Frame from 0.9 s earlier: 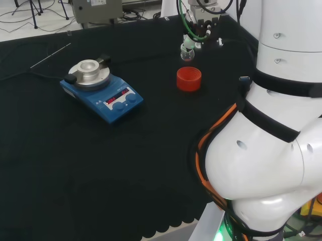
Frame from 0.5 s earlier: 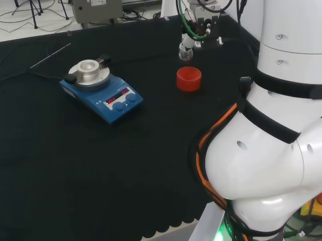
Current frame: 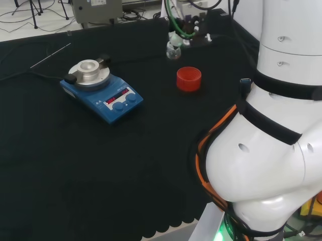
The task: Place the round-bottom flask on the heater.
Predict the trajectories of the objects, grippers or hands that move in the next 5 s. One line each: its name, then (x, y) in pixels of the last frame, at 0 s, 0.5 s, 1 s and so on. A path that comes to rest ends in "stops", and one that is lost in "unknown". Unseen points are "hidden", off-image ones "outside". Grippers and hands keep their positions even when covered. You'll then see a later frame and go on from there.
round-bottom glass flask: (174, 51) (153, 47) (135, 44) (121, 45) (109, 46) (103, 48) (97, 47) (91, 50) (89, 54) (89, 58) (88, 60)
robot's hand: (174, 44) (150, 39) (135, 37) (118, 37) (107, 38) (100, 39) (94, 39) (90, 43) (84, 44) (86, 47) (85, 51)

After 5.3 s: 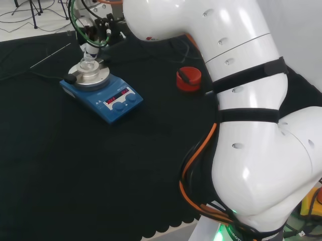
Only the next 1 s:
robot's hand: (87, 54) (83, 56) (79, 53)

